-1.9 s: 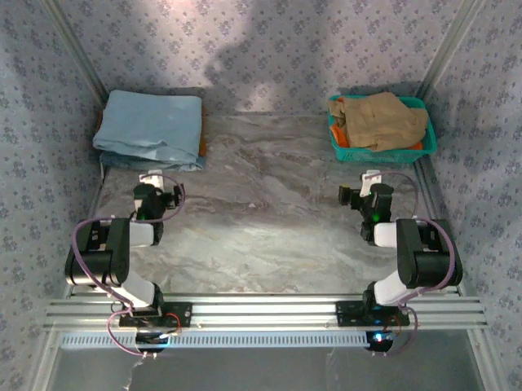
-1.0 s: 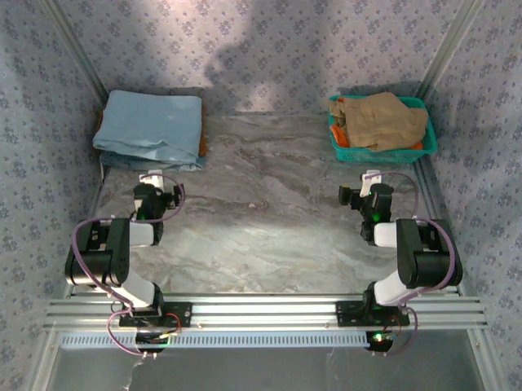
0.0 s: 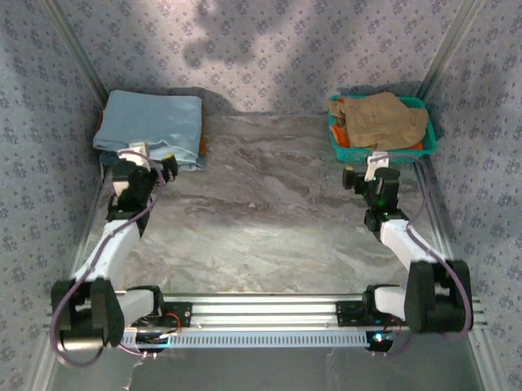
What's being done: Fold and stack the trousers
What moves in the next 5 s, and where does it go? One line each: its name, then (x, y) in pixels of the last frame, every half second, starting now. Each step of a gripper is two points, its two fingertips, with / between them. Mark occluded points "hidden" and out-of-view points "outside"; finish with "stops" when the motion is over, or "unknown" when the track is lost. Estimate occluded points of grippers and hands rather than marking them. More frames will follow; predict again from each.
khaki trousers: (379, 121) (379, 121) (379, 121) (378, 121) (376, 118) (357, 103) (291, 143) (272, 200) stops
robot's left gripper: (139, 161)/(169, 157) (146, 205)/(160, 184) (155, 212)/(166, 191) (164, 212)/(175, 192) (164, 213)/(175, 193) (161, 195)/(174, 177) (141, 186)/(156, 165) (140, 193)/(158, 172) (180, 227)/(204, 212) (185, 235)/(193, 229) (181, 221)/(182, 220)
robot's right gripper: (350, 168)/(380, 169) (382, 136)/(409, 153) (366, 127)/(391, 140) (358, 132)/(379, 138) (368, 125)/(370, 126) (349, 85)/(351, 85) (251, 146)/(260, 142) (265, 167)/(293, 162) (346, 173)/(368, 188) (341, 177)/(346, 180) (350, 159)/(350, 159)

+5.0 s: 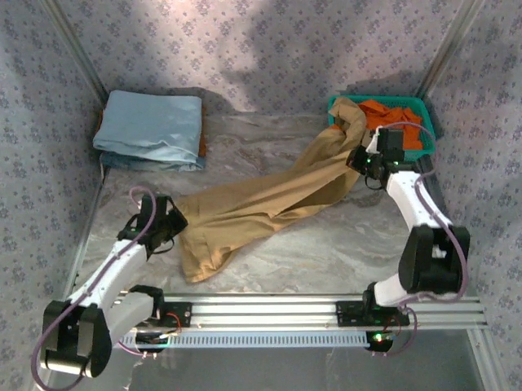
khaki trousers: (269, 199) (265, 207) (261, 211) (244, 200) (241, 201) (240, 201) (240, 201) (262, 197) (281, 209) (254, 187) (263, 182)
robot's left gripper: (180, 221)/(181, 220) (149, 206)/(150, 205) (145, 206)/(146, 205) (141, 211)/(143, 209) (143, 227)/(161, 204) (189, 258)/(210, 255) (193, 265)/(203, 264) (194, 240)/(194, 240) (208, 223)/(208, 223) (171, 158)/(171, 158) (163, 160)/(188, 147)
robot's right gripper: (350, 158)/(350, 158) (339, 158)/(339, 158) (322, 139)/(322, 139) (265, 107)/(288, 106) (304, 201)/(327, 200) (306, 226)/(326, 226) (316, 218)/(317, 218) (335, 204)/(336, 204) (359, 198)/(359, 198) (311, 119)/(311, 119) (292, 153)/(314, 154)

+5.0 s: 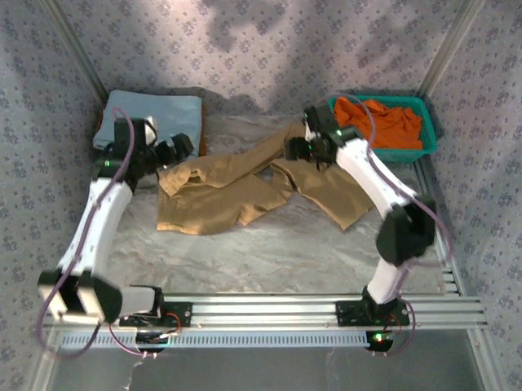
khaki trousers: (263, 182) (263, 182) (260, 184) (249, 194) (249, 200) (250, 202) (249, 202) (249, 202) (250, 201) (266, 195) (266, 195)
robot's left gripper: (162, 159)/(187, 146) (190, 234)/(213, 229) (206, 219)/(215, 217) (175, 214)/(175, 214) (152, 224)/(152, 224) (150, 212)/(150, 212) (153, 211)/(153, 211) stops
robot's right gripper: (291, 152)/(313, 153) (319, 217)/(337, 218) (330, 218)/(339, 219) (341, 204)/(341, 204) (356, 186)/(357, 186) (384, 178)/(396, 190) (326, 202)/(341, 213) (319, 208)/(326, 216) (322, 209)/(323, 210) (318, 134)/(329, 148) (338, 193)/(350, 205)

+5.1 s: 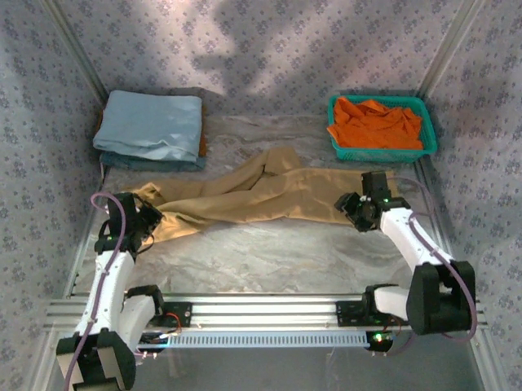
khaki trousers: (266, 195) (266, 195) (266, 195) (265, 196) (263, 200) (260, 211) (261, 222) (261, 224) (261, 230) stops
robot's left gripper: (156, 213)/(156, 213) (156, 214)/(156, 214) (155, 214)/(155, 214) (156, 213)/(156, 213) (154, 208)/(154, 208) (153, 230)/(168, 212) (176, 222)/(191, 205) (175, 236)/(188, 215) (151, 247)/(160, 222) (138, 211)/(152, 189) (149, 205)/(158, 191)
robot's right gripper: (339, 206)/(350, 218) (338, 223)/(341, 226) (347, 211)/(348, 212) (340, 222)/(341, 223) (357, 202)/(357, 202) (370, 232)/(370, 232) (351, 221)/(363, 234) (376, 211)/(385, 228) (388, 210)/(394, 228) (296, 160)/(307, 162) (253, 179)/(266, 174)

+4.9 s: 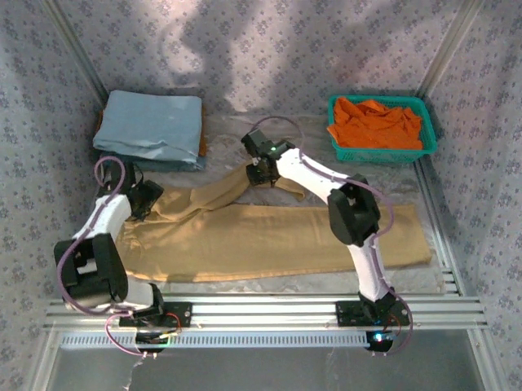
khaki trousers: (261, 230) (261, 230) (261, 230) (258, 229) (262, 225) (261, 229) (258, 226) (261, 212) (261, 212) (257, 216) (251, 224)
robot's left gripper: (147, 209)/(158, 194) (153, 196)/(156, 192) (153, 186)/(153, 186) (146, 174)/(146, 174) (131, 174)/(131, 174) (127, 183)/(127, 183) (135, 164)/(135, 164) (153, 165)/(168, 143) (172, 219)/(190, 200) (168, 248)/(180, 228) (165, 245)/(179, 226)
robot's right gripper: (256, 178)/(268, 174) (258, 177)/(268, 172) (270, 169)/(271, 169) (296, 148)/(296, 148) (367, 148)/(367, 149) (383, 182)/(384, 183) (385, 172)/(385, 172) (379, 164)/(388, 172) (293, 197)/(295, 198) (289, 241)/(289, 241) (296, 237)/(301, 237)

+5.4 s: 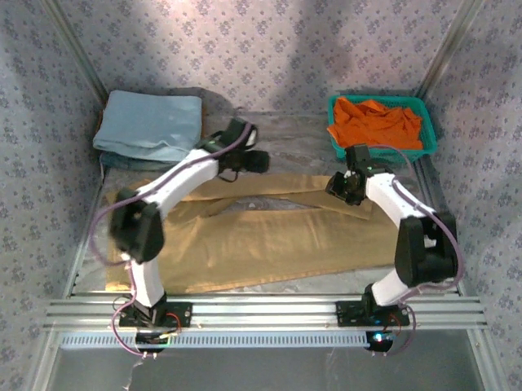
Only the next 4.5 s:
khaki trousers: (246, 231) (246, 231) (246, 231) (246, 230) (246, 230) (246, 230) (247, 229) (249, 227) (251, 224) (256, 219)
robot's left gripper: (241, 161)/(262, 163) (254, 172)/(270, 180) (260, 179)/(261, 180) (256, 171)/(261, 173) (257, 171)/(261, 172) (254, 172)/(258, 174) (253, 176)/(255, 177) (254, 174)/(254, 174) (249, 157)/(249, 157) (246, 137)/(248, 137)
robot's right gripper: (330, 190)/(340, 196) (330, 190)/(340, 197) (327, 195)/(335, 199) (334, 202)/(338, 205) (334, 202)/(338, 204) (333, 202)/(338, 204) (334, 202)/(338, 204) (334, 202)/(338, 204) (342, 204)/(345, 206) (346, 198)/(349, 200)

